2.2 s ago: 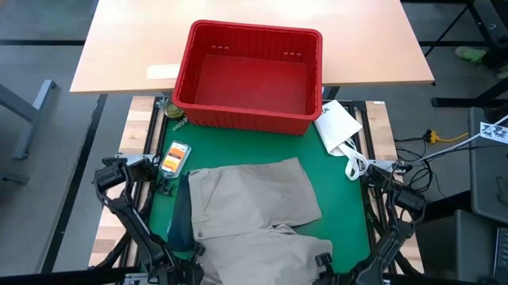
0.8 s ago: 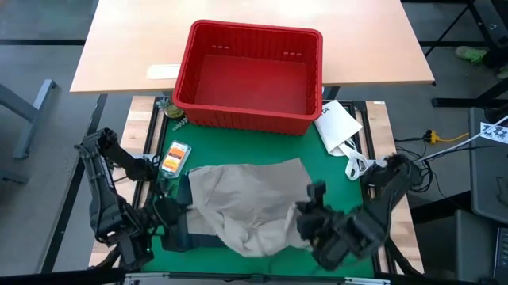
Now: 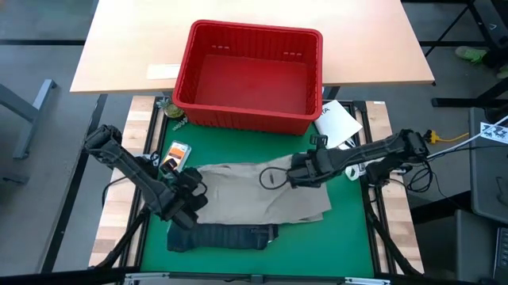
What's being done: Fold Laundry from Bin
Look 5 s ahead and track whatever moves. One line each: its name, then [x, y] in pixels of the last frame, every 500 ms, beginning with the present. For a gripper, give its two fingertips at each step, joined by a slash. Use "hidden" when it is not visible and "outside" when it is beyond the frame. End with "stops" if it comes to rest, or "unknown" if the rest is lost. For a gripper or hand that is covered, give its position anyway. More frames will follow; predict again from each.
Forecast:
left gripper: [196, 177]/[198, 178] [195, 176]/[198, 177] [192, 176]/[201, 178] [194, 177]/[205, 180] [204, 207]/[214, 202] [208, 212]/[216, 207] [211, 217]/[217, 212] stops
right gripper: [291, 172]/[292, 169] [288, 170]/[290, 167] [289, 176]/[291, 162] [286, 180]/[287, 169] [285, 211]/[288, 199] [289, 215]/[294, 205] [294, 219]/[300, 211] [306, 229]/[316, 222] [306, 226]/[318, 221] [307, 222]/[315, 218] [306, 217]/[309, 215]

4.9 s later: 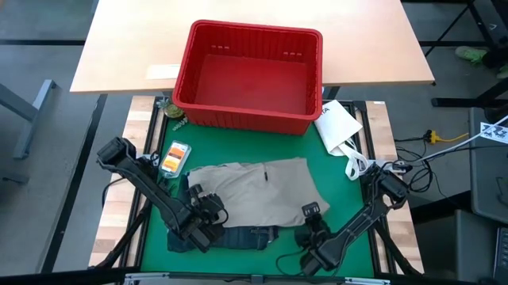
beige shorts: [254, 194] [250, 197] [246, 196] [236, 195] [225, 195] [220, 195] [220, 196] [219, 196] [219, 198] [220, 200] [220, 203]
left gripper: [211, 217]/[217, 212] [212, 219]/[217, 214] [212, 219]/[217, 215] [202, 220]/[206, 214] [190, 223]/[190, 215] [187, 226]/[187, 219] [189, 226]/[190, 220] [191, 226]/[192, 220] [197, 222]/[198, 215] [205, 216]/[205, 208] [213, 211]/[213, 202]
right gripper: [309, 219]/[313, 216] [293, 213]/[296, 211] [268, 205]/[271, 203] [241, 212]/[244, 210] [211, 222]/[212, 219] [201, 228]/[202, 226] [199, 227]/[200, 224] [197, 226]/[199, 223] [206, 222]/[208, 217] [218, 217]/[219, 209] [230, 212]/[231, 202]

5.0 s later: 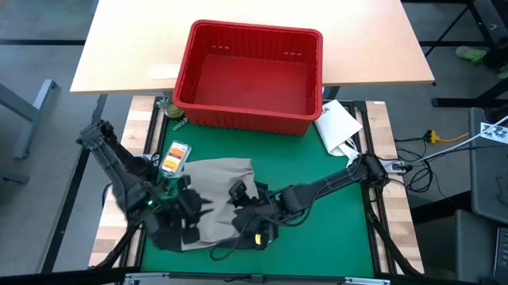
left gripper: [213, 211]/[213, 202] [198, 212]/[204, 206] [193, 209]/[199, 205] [196, 217]/[202, 213] [200, 227]/[206, 223] [203, 231]/[208, 227] [206, 235]/[211, 231] [208, 237]/[213, 232] [211, 233]/[213, 227] [213, 229]/[214, 221] [197, 221]/[198, 211]
right gripper: [230, 212]/[231, 202] [239, 217]/[242, 207] [240, 217]/[244, 208] [237, 199]/[240, 190] [235, 185]/[237, 175] [240, 198]/[242, 187] [244, 211]/[246, 199] [248, 223]/[250, 211] [247, 228]/[252, 218] [246, 234]/[254, 226] [246, 233]/[254, 225]

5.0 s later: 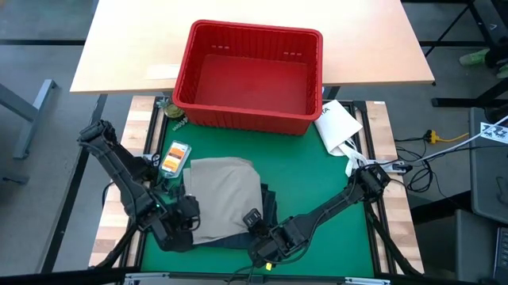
left gripper: [197, 221]/[198, 211] [182, 224]/[184, 214] [185, 230]/[187, 220] [189, 235]/[190, 227] [182, 239]/[184, 228] [179, 232]/[181, 221] [182, 226]/[184, 217] [189, 225]/[190, 219] [192, 236]/[190, 227] [190, 239]/[187, 227] [205, 225]/[206, 217]
right gripper: [246, 233]/[254, 225] [247, 234]/[256, 226] [245, 231]/[253, 221] [243, 227]/[250, 215] [253, 230]/[261, 219] [256, 233]/[265, 223] [253, 231]/[261, 222] [250, 227]/[256, 216] [256, 223]/[261, 212] [260, 220]/[261, 208] [246, 215]/[245, 203]

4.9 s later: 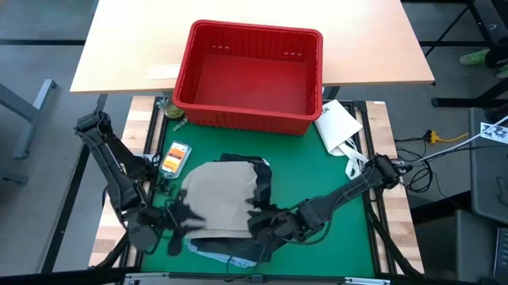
left gripper: [204, 228]/[206, 219] [210, 213]/[209, 206] [206, 222]/[204, 215] [190, 224]/[187, 213] [178, 222]/[178, 209] [184, 222]/[184, 209] [190, 220]/[190, 209] [194, 219]/[194, 208] stops
right gripper: [248, 214]/[246, 202] [240, 218]/[242, 208] [248, 217]/[252, 208] [248, 217]/[252, 208] [262, 215]/[265, 204] [268, 215]/[270, 204] [283, 207]/[285, 196] [292, 203]/[293, 192] [287, 209]/[287, 198] [278, 216]/[279, 204] [272, 217]/[273, 205]

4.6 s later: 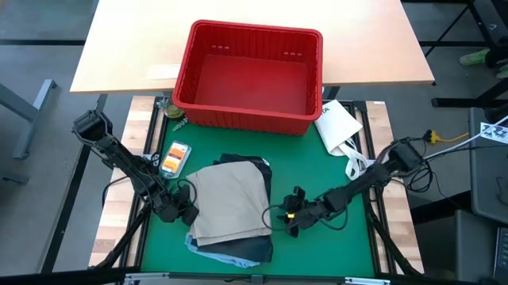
beige shorts: [229, 203] [229, 203] [229, 203] [226, 204] [223, 205] [221, 204] [219, 202] [217, 201] [217, 196] [216, 177] [214, 153]
dark navy folded garment: [230, 209] [230, 209] [231, 209] [228, 211] [226, 211] [224, 211] [222, 209] [221, 207] [221, 203] [220, 185] [218, 161]
light blue folded garment: [229, 214] [229, 214] [229, 214] [226, 215] [225, 216] [223, 215] [222, 213] [221, 211] [221, 207] [221, 189] [220, 166]
left gripper: [195, 220]/[197, 209] [195, 220]/[197, 209] [195, 220]/[197, 209] [195, 220]/[196, 210] [194, 218]/[194, 212] [191, 215]/[192, 211] [188, 211]/[189, 207] [187, 210]/[187, 206] [187, 206]/[187, 202] [187, 191]/[188, 187] [187, 170]/[188, 166]
right gripper: [276, 218]/[277, 206] [271, 217]/[272, 204] [266, 216]/[267, 203] [259, 217]/[261, 205] [255, 217]/[256, 209] [251, 216]/[252, 211] [246, 216]/[247, 211] [245, 215]/[245, 211] [246, 208]/[247, 204] [250, 188]/[250, 184] [249, 164]/[250, 160]

